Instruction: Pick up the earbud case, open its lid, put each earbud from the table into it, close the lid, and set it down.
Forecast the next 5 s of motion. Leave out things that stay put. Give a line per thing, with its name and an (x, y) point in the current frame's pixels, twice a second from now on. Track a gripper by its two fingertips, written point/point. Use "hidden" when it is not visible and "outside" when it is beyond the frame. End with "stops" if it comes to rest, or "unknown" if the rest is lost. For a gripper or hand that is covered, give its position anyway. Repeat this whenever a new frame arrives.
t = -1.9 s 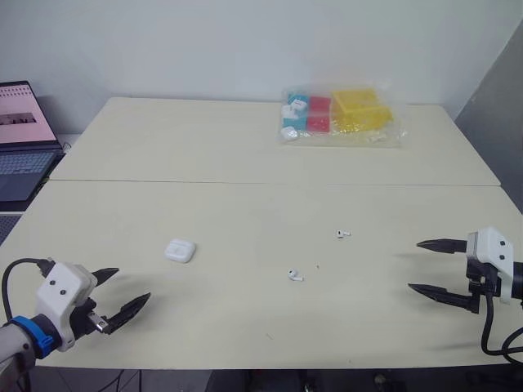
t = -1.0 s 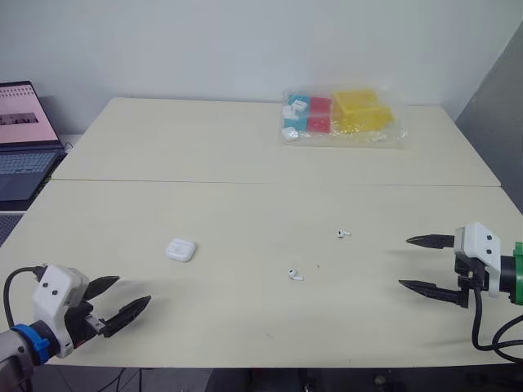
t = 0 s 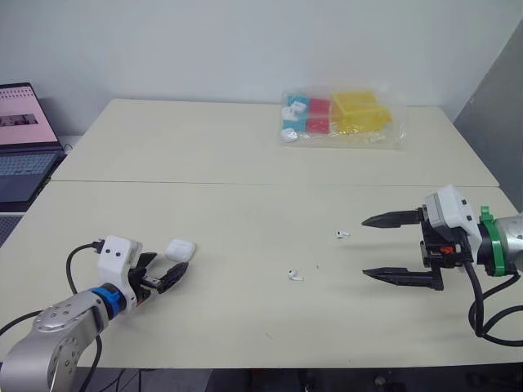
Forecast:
white earbud case: (181, 250) (182, 249) (202, 248) (248, 244) (286, 242) (292, 242) (296, 242) (305, 242) (330, 243) (326, 242) (317, 242)
left gripper: (158, 253)/(189, 262) (166, 247)/(195, 257) (191, 239)/(216, 255) (242, 232)/(258, 257) (284, 226)/(293, 258) (292, 226)/(297, 260) (297, 226)/(300, 260) (286, 225)/(294, 265) (291, 230)/(304, 267) (302, 227)/(315, 262) (310, 227)/(321, 259)
right gripper: (361, 224)/(362, 271) (347, 224)/(351, 273) (333, 227)/(334, 273) (317, 235)/(310, 271) (303, 242)/(290, 267) (299, 245)/(292, 261) (297, 247)/(293, 256) (308, 246)/(304, 256) (336, 238)/(334, 253) (332, 235)/(331, 252) (323, 236)/(322, 253)

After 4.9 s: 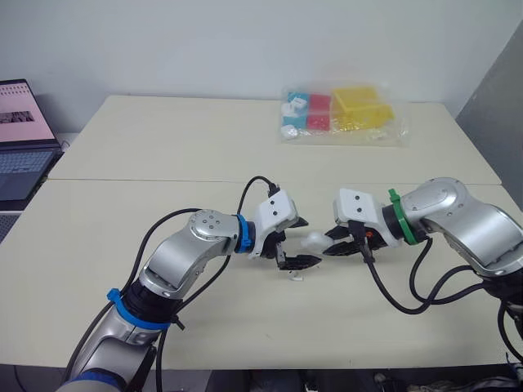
white earbud case: (317, 242) (316, 244) (315, 243) (312, 238) (309, 233) (299, 222) (283, 219) (275, 222) (273, 225) (269, 227) (265, 229)
white earbud: hidden hidden (342, 234) hidden hidden (342, 234) (342, 234) (342, 234) (351, 241) (374, 258) (396, 276)
left gripper: (309, 224)/(322, 260) (312, 238)/(320, 254) (311, 236)/(319, 252) (308, 234)/(316, 250) (305, 233)/(313, 247) (295, 224)/(304, 236) (279, 221)/(288, 232) (272, 225)/(281, 235) (270, 227)/(279, 237) (266, 229)/(275, 239) (263, 232)/(272, 240)
right gripper: (324, 235)/(322, 253) (323, 237)/(322, 255) (327, 229)/(330, 260) (321, 211)/(321, 247) (315, 194)/(312, 235) (330, 187)/(327, 230) (341, 203)/(339, 239) (339, 217)/(338, 247) (347, 229)/(346, 255) (368, 250)/(369, 269) (389, 271)/(391, 284)

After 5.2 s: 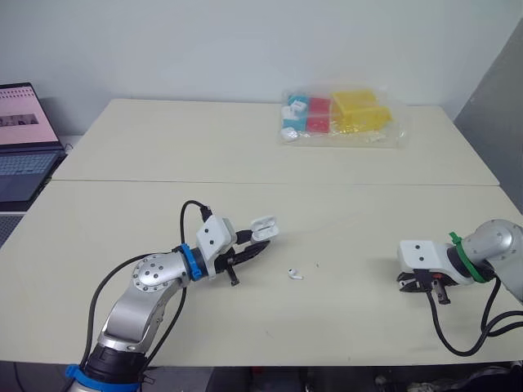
white earbud case: (264, 229) (264, 232) (264, 235) (264, 238) (264, 239) (267, 235) (273, 222) (279, 210) stops
white earbud: (405, 283) (406, 285) (406, 287) (406, 289) (404, 289) (386, 272) (345, 231) (303, 189) (292, 189) (287, 198) (286, 204)
left gripper: (261, 233)/(270, 241) (261, 235)/(270, 244) (261, 238)/(270, 247) (261, 241)/(270, 250) (261, 242)/(270, 251) (264, 238)/(273, 247) (271, 225)/(280, 235) (277, 213)/(287, 223) stops
right gripper: (397, 279)/(400, 290) (399, 277)/(402, 293) (401, 275)/(405, 297) (403, 274)/(408, 301) (401, 280)/(404, 296) (383, 267)/(383, 277) (341, 225)/(338, 236) (299, 183)/(293, 194) (288, 181)/(283, 192) (284, 191)/(279, 202) (288, 194)/(278, 211)

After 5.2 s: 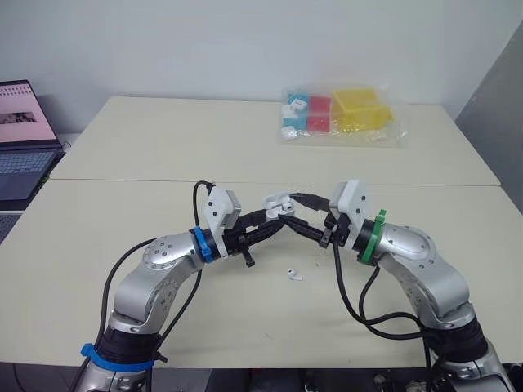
white earbud case: (279, 207) (273, 209) (269, 211) (268, 212) (267, 218) (267, 225) (269, 228) (270, 230) (269, 231) (270, 227) (279, 212)
white earbud: (286, 207) (281, 209) (277, 211) (277, 212) (276, 218) (276, 225) (277, 228) (279, 230) (277, 231) (278, 226) (287, 211)
white earbud: (295, 275) (295, 275) (295, 275) (297, 275) (341, 286) (396, 302) (397, 302) (397, 303) (396, 303) (390, 291) (347, 244)
left gripper: (277, 210)/(287, 220) (271, 212)/(282, 221) (267, 213)/(278, 222) (267, 215)/(277, 224) (266, 221)/(276, 230) (265, 228)/(275, 237) (267, 231)/(277, 240) (268, 234)/(279, 243) (267, 235)/(277, 243) (268, 230)/(279, 238) (277, 215)/(288, 224)
right gripper: (289, 195)/(278, 215) (293, 228)/(284, 252) (295, 253)/(287, 279) (294, 263)/(289, 279) (334, 281)/(334, 292) (389, 296)/(391, 309) (391, 291)/(392, 310) (393, 286)/(394, 312) (393, 292)/(394, 312) (386, 285)/(387, 296) (344, 238)/(340, 249)

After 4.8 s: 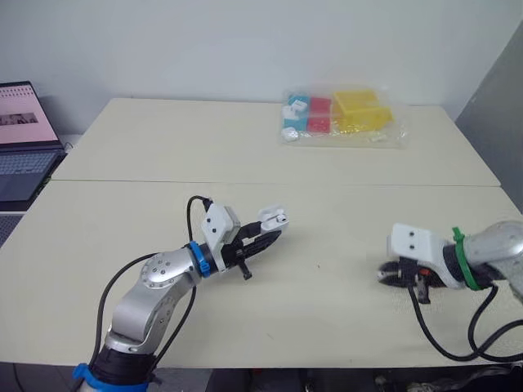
white earbud case: (273, 220) (286, 203) (288, 198) (288, 198) (288, 198) (289, 197) (289, 197) (293, 203) (301, 212) (302, 216) (302, 222)
white earbud: (281, 219) (293, 203) hidden hidden hidden hidden (297, 195) (301, 202) (309, 212) (311, 215) hidden
white earbud: (384, 275) (304, 208) (283, 188) (280, 192) (281, 194) (283, 196) (285, 198) (289, 205) (296, 215) (297, 217) hidden
left gripper: (271, 222)/(282, 231) (283, 206)/(295, 215) (286, 201)/(296, 211) (285, 200)/(296, 211) (286, 200)/(297, 211) (286, 200)/(297, 210) (286, 199)/(297, 210) (290, 205)/(301, 216) (297, 213)/(307, 226) (298, 216)/(309, 230) (298, 219)/(308, 232)
right gripper: (379, 269)/(378, 281) (304, 202)/(296, 212) (282, 183)/(274, 192) (280, 187)/(272, 196) (281, 188)/(274, 197) (287, 186)/(275, 200) (294, 183)/(277, 204) (309, 176)/(298, 193) (311, 182)/(309, 187) (304, 197)/(302, 202) (303, 207)/(301, 212)

